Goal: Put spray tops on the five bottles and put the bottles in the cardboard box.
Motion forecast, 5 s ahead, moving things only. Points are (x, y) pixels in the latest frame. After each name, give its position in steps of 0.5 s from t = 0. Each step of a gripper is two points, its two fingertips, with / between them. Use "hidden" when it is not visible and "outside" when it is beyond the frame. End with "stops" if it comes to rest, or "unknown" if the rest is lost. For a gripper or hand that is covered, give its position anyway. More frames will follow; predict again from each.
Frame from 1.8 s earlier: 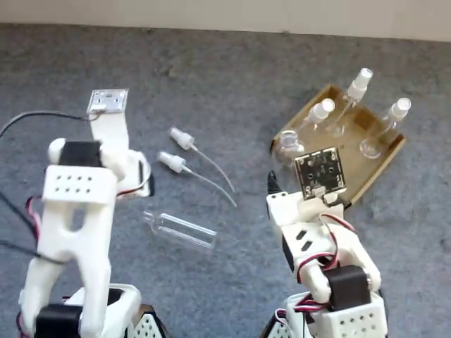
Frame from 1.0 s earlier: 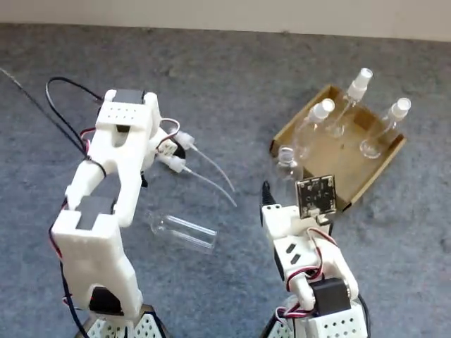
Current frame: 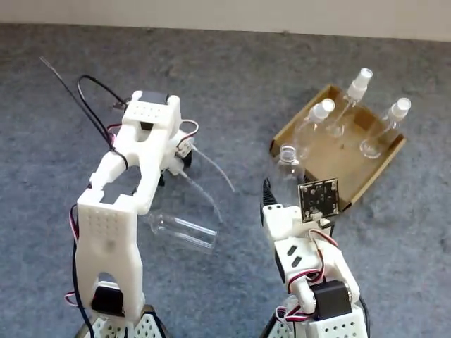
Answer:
clear plastic bottle: (290, 178) (288, 181) (278, 183) (267, 184) (264, 183) (264, 177) (261, 170) stops
white spray top with tube: (185, 176) (187, 175) (181, 154) (174, 132) (181, 114) (189, 117) (183, 149) (191, 113) (212, 87) (240, 78) (250, 89)
left gripper: (161, 184)/(187, 165) (174, 173)/(187, 166) (166, 145)/(181, 140) (158, 117)/(174, 113) (163, 95)/(186, 95) (170, 97)/(202, 102) (166, 130)/(202, 138) (175, 93)/(210, 95) (194, 67)/(233, 66) (218, 57)/(267, 54) (229, 70)/(275, 68)
right gripper: (266, 177)/(308, 173) (266, 182)/(306, 177) (255, 182)/(294, 176) (245, 183)/(282, 175) (242, 183)/(279, 174) (242, 177)/(281, 170) (238, 164)/(280, 160) stops

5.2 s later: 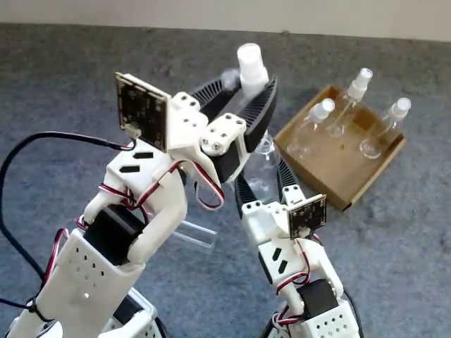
clear plastic bottle: (261, 168) (261, 169) (261, 171) (261, 174) (261, 173) (261, 173) (261, 173) (267, 172) (274, 172) (298, 170) (328, 169)
white spray top with tube: (252, 96) (262, 137) (265, 148) (265, 152) (266, 151) (266, 151) (266, 151) (273, 149) (280, 147) (307, 145) (343, 143)
left gripper: (232, 77)/(276, 76) (246, 126)/(281, 132) (250, 137)/(283, 146) (252, 142)/(280, 153) (234, 137)/(273, 154) (238, 123)/(264, 132) (242, 108)/(256, 111) (226, 140)/(240, 143) (211, 173)/(224, 174) (203, 196)/(217, 198) (210, 204)/(224, 207)
right gripper: (239, 162)/(282, 159) (239, 163)/(282, 160) (239, 163)/(281, 161) (238, 166)/(280, 163) (239, 165)/(281, 163) (239, 165)/(281, 163) (239, 165)/(281, 163) (245, 164)/(288, 161) (251, 162)/(295, 160) (276, 158)/(319, 159) (307, 153)/(350, 158)

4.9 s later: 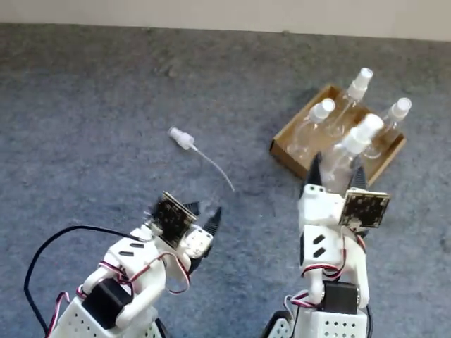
clear plastic bottle: (338, 169) (287, 168) (250, 164) (229, 167) (222, 174) (221, 180) (300, 167) (366, 155) (376, 149) (369, 152) (362, 152)
white spray top with tube: (354, 142) (298, 144) (258, 140) (233, 142) (231, 156) (241, 174) (321, 157) (387, 141) (395, 130) (386, 134) (378, 135)
left gripper: (207, 205)/(221, 206) (223, 202)/(235, 210) (229, 204)/(242, 215) (226, 205)/(240, 215) (222, 199)/(236, 208) (220, 189)/(234, 199) (221, 184)/(232, 190) (222, 181)/(230, 183) stops
right gripper: (319, 152)/(359, 159) (262, 155)/(310, 156) (223, 157)/(274, 150) (202, 164)/(251, 150) (197, 172)/(241, 153) (199, 177)/(237, 154) (281, 155)/(320, 151) (349, 136)/(388, 149) (362, 133)/(393, 146) (355, 137)/(386, 148) (346, 140)/(379, 149)

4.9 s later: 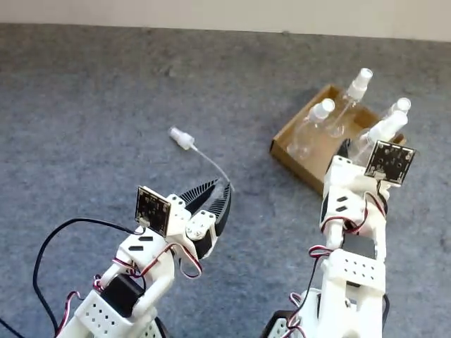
clear plastic bottle: (363, 152) (358, 154) (355, 146) (352, 140) (349, 133) (346, 128) (345, 127) (344, 126) (344, 129) (345, 133) (345, 133)
white spray top with tube: (379, 135) (372, 137) (368, 130) (364, 123) (360, 116) (356, 110) (356, 109) (355, 108) (356, 111) (357, 116) (357, 116)
right gripper: (347, 139)/(380, 148) (342, 146)/(375, 154) (340, 142)/(371, 148) (337, 136)/(368, 141) (334, 130)/(364, 135) (331, 125)/(361, 129) (330, 124)/(361, 128) (329, 123)/(360, 127) (328, 123)/(365, 130) (326, 125)/(371, 134) (328, 124)/(372, 133)

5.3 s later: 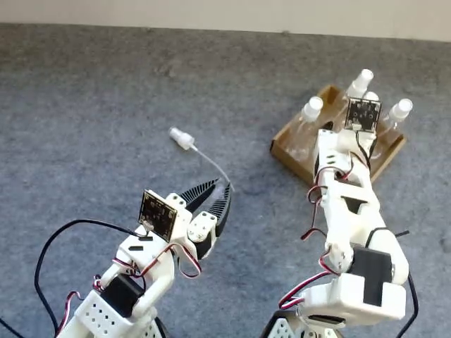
left gripper: (222, 181)/(230, 183) (221, 182)/(229, 185) (221, 184)/(229, 187) (175, 188)/(183, 190) (128, 193)/(136, 192) (87, 200)/(94, 198) (70, 212)/(78, 211) (47, 224)/(56, 222) (41, 227)/(50, 225) stops
right gripper: (330, 122)/(374, 133) (333, 120)/(378, 132) (342, 134)/(389, 143) (332, 159)/(378, 165) (323, 184)/(368, 186) (279, 190)/(319, 180) (204, 219)/(228, 193) (174, 241)/(192, 210) (168, 244)/(185, 213) (166, 243)/(181, 213) (167, 239)/(178, 218)

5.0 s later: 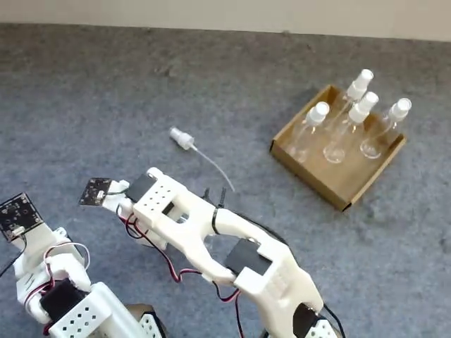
clear plastic bottle: (181, 231) (189, 208) (203, 183) (246, 164) (293, 179) (286, 184) (280, 189) (279, 190) (279, 192) (277, 190) (270, 189)
white spray top with tube: (195, 150) hidden hidden (195, 150) (195, 150) (195, 150) (195, 150) (192, 153) (189, 155) (183, 138) (185, 121)
left gripper: (44, 225)/(52, 223) (44, 225)/(53, 223) (54, 222)/(62, 220) (91, 212)/(99, 211) (110, 199)/(120, 198) (130, 175)/(150, 169) (148, 154)/(174, 146) (157, 152)/(179, 143) (166, 149)/(183, 141) (168, 123)/(184, 117) (173, 100)/(190, 97)
right gripper: (167, 239)/(178, 218) (174, 215)/(189, 194) (183, 189)/(202, 168) (220, 167)/(253, 146) (260, 172)/(304, 158) (258, 177)/(296, 165) (256, 181)/(290, 171) (255, 182)/(290, 172) (254, 183)/(289, 173) (251, 179)/(285, 168) (242, 177)/(273, 163)

